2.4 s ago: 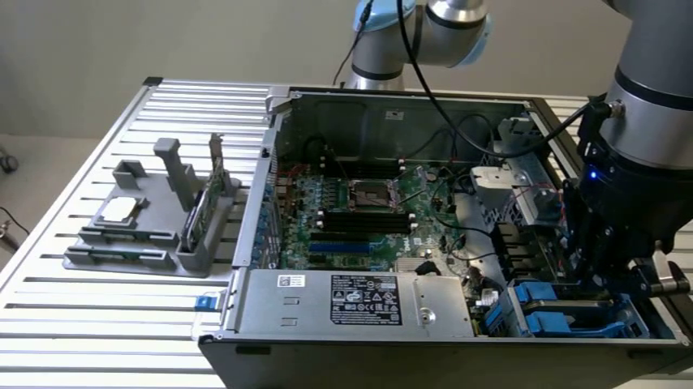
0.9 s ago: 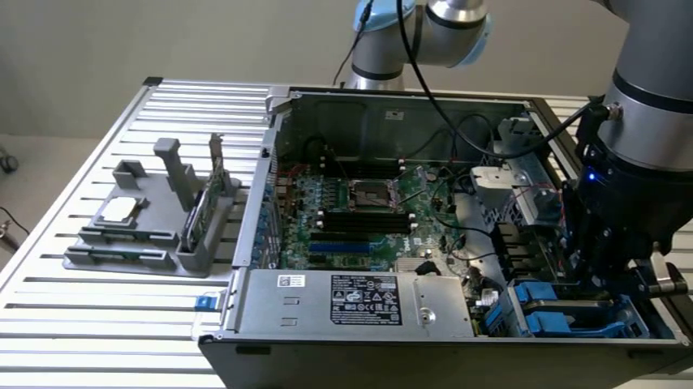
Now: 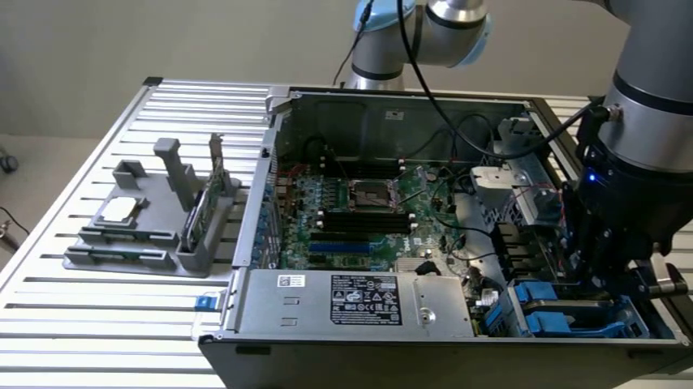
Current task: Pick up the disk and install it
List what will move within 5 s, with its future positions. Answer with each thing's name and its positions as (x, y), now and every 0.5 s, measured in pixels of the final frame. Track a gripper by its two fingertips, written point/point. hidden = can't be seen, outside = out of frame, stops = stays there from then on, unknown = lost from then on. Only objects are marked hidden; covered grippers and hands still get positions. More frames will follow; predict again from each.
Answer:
gripper: (585, 288)/(581, 282) (586, 288)/(582, 282) (585, 289)/(581, 283) (585, 290)/(581, 284) (584, 290)/(581, 284) (584, 291)/(580, 284) (588, 291)/(581, 279) (595, 285)/(587, 272) (604, 276)/(595, 264) (613, 268)/(604, 255) (612, 265)/(603, 252)

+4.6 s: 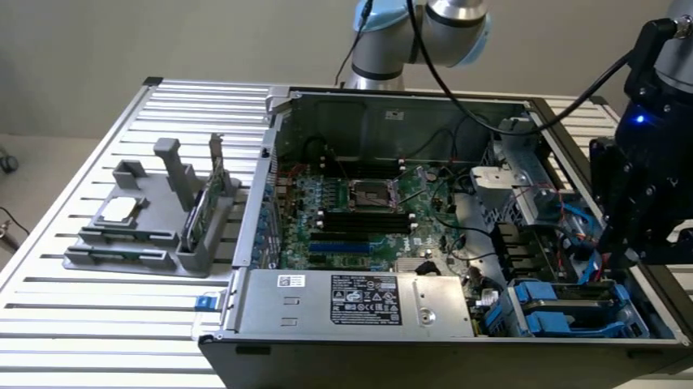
gripper: (614, 267)/(605, 254) (611, 265)/(601, 252) (601, 260)/(593, 247) (592, 250)/(583, 238) (589, 249)/(581, 237) (585, 254)/(577, 242) (583, 255)/(575, 243) (582, 256)/(574, 244) (580, 258)/(572, 246) (579, 260)/(571, 248) (575, 258)/(572, 253)

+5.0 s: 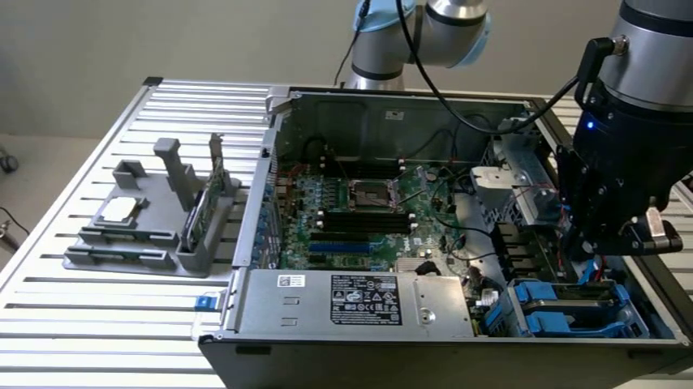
gripper: (575, 258)/(572, 253) (574, 259)/(571, 254) (572, 260)/(569, 255) (571, 264)/(567, 259) (570, 268)/(567, 262) (570, 270)/(567, 265) (571, 274)/(568, 269) (572, 278)/(569, 273) (573, 281)/(570, 275) stops

